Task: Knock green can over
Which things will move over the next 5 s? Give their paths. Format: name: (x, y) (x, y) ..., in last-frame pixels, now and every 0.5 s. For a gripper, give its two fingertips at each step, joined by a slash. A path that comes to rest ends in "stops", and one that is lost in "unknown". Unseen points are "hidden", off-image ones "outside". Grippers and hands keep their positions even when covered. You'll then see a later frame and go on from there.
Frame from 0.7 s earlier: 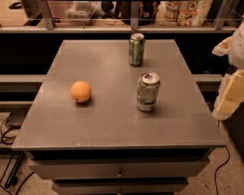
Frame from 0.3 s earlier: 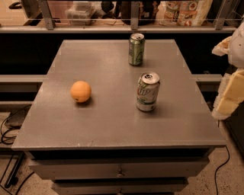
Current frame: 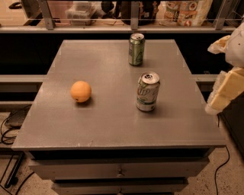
green can: (136, 50) (136, 50) (136, 50) (136, 50) (136, 50) (137, 50) (137, 50) (137, 50) (136, 50) (125, 50) (122, 49)
robot gripper: (208, 111)/(209, 50) (179, 93)/(188, 39) (168, 86)/(181, 36) (160, 78)/(177, 31) (154, 71)/(175, 27) (149, 67)/(171, 26) (140, 67)/(162, 31) (131, 66)/(149, 35) (122, 64)/(136, 40) (116, 60)/(124, 43) (115, 54)/(120, 43)

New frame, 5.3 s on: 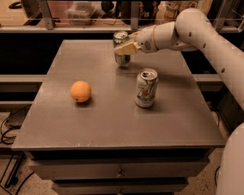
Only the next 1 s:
green can: (122, 48) (125, 47) (128, 46)
robot gripper: (115, 51)/(119, 41) (119, 52)/(123, 42) (124, 53)/(126, 44)

